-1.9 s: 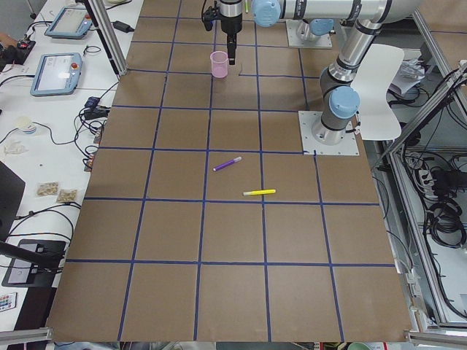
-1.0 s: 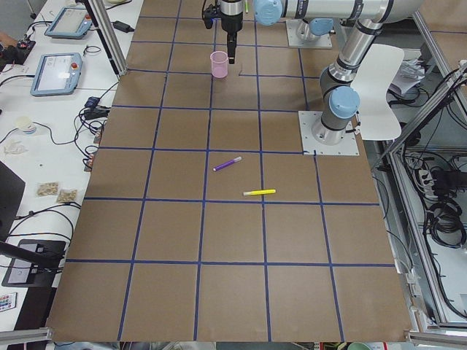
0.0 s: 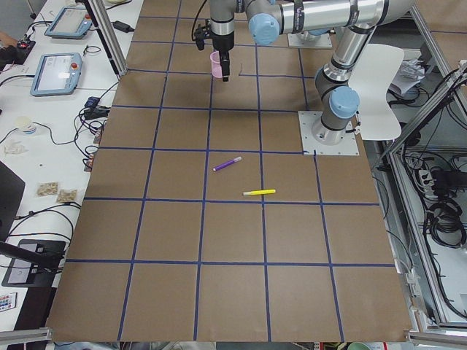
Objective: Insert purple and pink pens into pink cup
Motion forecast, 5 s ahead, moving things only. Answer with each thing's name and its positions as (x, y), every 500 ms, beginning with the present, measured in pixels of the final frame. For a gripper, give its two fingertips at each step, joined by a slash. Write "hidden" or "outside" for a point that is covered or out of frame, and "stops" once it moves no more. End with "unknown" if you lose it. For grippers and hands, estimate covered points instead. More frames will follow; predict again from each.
purple pen: (227, 164) (227, 164) (227, 164) (227, 164) (227, 164) (227, 164) (227, 164) (227, 164) (225, 160) (221, 153) (217, 146)
pink pen: hidden hidden (225, 12) (225, 12) (225, 12) (225, 12) (225, 12) (225, 12) (222, 15) (217, 19) (212, 23)
left gripper: (225, 81)/(225, 76) (224, 121)/(226, 116) (220, 154)/(224, 150) (217, 166)/(217, 161) (217, 171)/(215, 165) (217, 172)/(215, 165) (218, 174)/(215, 166) (218, 171)/(216, 167) (215, 166)/(214, 163) (211, 159)/(210, 155) (206, 151)/(206, 147)
right gripper: outside outside outside outside outside outside (220, 12)/(228, 10) (222, 12)/(227, 10) (219, 14)/(223, 12) (214, 17)/(218, 16) (209, 20)/(214, 19)

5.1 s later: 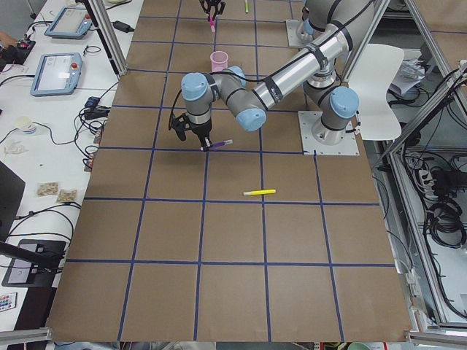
purple pen: (217, 145) (215, 138) (213, 132) (214, 132) (214, 128) (207, 110) (201, 92) (198, 74) (206, 62) (212, 51) (214, 50)
pink pen: (212, 23) (213, 32) (214, 40) (215, 48) (215, 56) (217, 58) (218, 60) stops
left gripper: (206, 150)/(205, 147) (204, 143)/(204, 139) (202, 136)/(202, 132) (203, 136)/(203, 132) (203, 132)/(203, 129) (196, 112)/(197, 109) (190, 92)/(191, 89) (187, 73)/(187, 70) (195, 60)/(196, 57) (202, 49)/(203, 46) (204, 48)/(205, 45)
right gripper: (209, 20)/(213, 20) (210, 27)/(215, 27) (212, 33)/(216, 33) (212, 40)/(217, 40) (213, 45)/(217, 45) outside outside outside outside outside outside

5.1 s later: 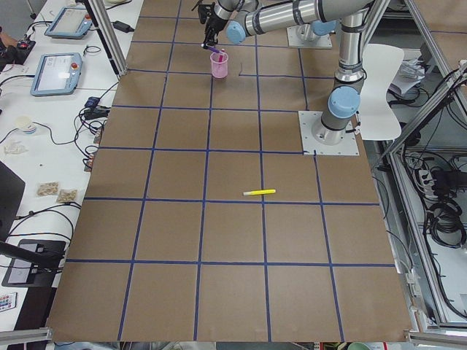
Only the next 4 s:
purple pen: (215, 50) (216, 55) (218, 59) stops
left gripper: (204, 48)/(205, 45) (207, 51)/(207, 48) (209, 55)/(210, 51) (208, 56)/(209, 52) (206, 55)/(207, 51) (207, 56)/(208, 52) (210, 59)/(210, 54) (217, 64)/(217, 59) (222, 67)/(222, 62)

